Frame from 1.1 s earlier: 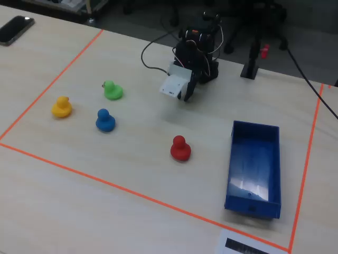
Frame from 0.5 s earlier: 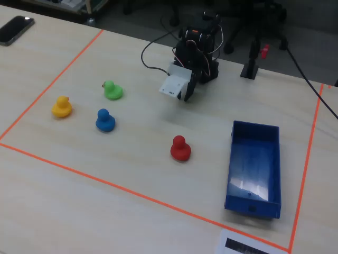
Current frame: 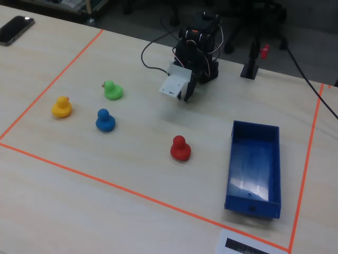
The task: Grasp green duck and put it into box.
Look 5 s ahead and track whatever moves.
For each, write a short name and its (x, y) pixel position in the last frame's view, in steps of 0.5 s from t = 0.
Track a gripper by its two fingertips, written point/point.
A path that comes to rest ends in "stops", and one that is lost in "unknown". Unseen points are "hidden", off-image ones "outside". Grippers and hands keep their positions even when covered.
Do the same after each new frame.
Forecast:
green duck: (112, 91) (112, 91) (112, 91) (112, 91) (112, 91) (112, 91) (114, 89) (118, 87) (147, 84) (221, 106) (235, 121)
black robot gripper: (179, 99)/(185, 101) (165, 91)/(173, 95) (151, 83)/(160, 90) (137, 77)/(145, 86) (117, 76)/(125, 89) (97, 76)/(105, 92) (99, 82)/(104, 93) (107, 88)/(109, 93) (135, 91)/(138, 95) (209, 115)/(215, 117) (211, 116)/(216, 117)

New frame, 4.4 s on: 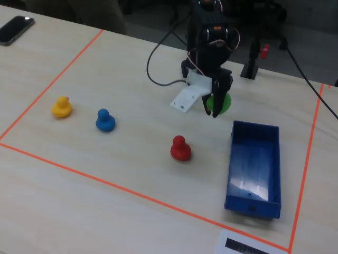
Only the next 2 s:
green duck: (219, 103) (232, 118) (246, 133) (257, 144) (257, 144)
black robot gripper: (209, 115)/(214, 117) (210, 116)/(216, 117) (212, 116)/(218, 117) (208, 113)/(213, 114) (186, 98)/(190, 98)

